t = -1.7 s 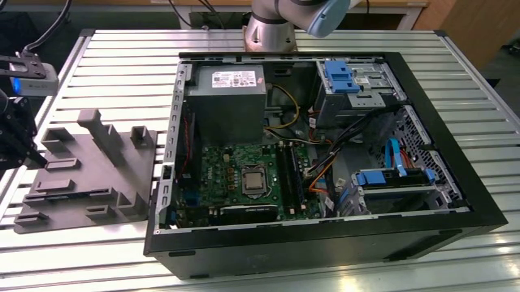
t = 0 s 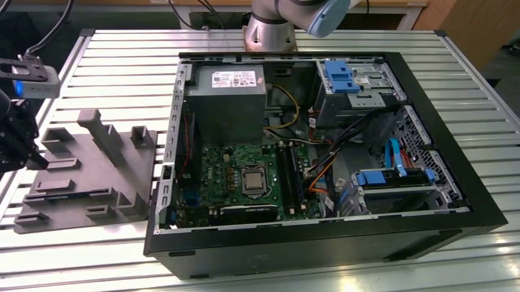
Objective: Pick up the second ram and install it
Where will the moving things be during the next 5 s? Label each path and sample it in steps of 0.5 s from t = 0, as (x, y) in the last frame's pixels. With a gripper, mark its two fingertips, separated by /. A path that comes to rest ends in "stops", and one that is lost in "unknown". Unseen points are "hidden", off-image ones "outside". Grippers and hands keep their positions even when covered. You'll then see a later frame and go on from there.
gripper: (42, 171)/(41, 171) (42, 171)/(42, 171) (43, 172)/(43, 172) (44, 173)/(44, 173) (45, 174)/(44, 175) (45, 176)/(45, 176) (46, 177)/(46, 178) (47, 179)/(47, 179) (48, 180)/(48, 181) stops

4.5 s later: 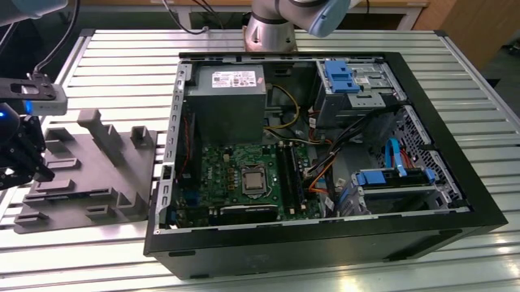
gripper: (48, 182)/(48, 182) (49, 184)/(49, 184) (50, 186)/(50, 186) (51, 188)/(51, 188) (52, 189)/(52, 190) (54, 191)/(54, 191) (55, 192)/(55, 192) (57, 193)/(56, 194) stops

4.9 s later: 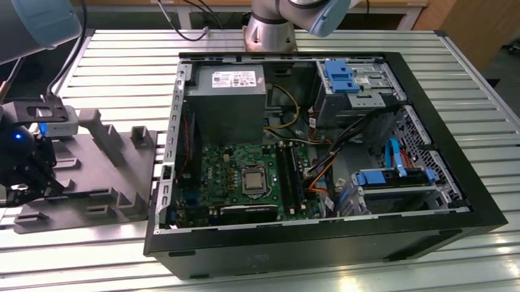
gripper: (59, 195)/(59, 195) (59, 195)/(59, 195) (60, 192)/(58, 199) (61, 188)/(57, 203) (62, 189)/(58, 203) (63, 190)/(59, 204) stops

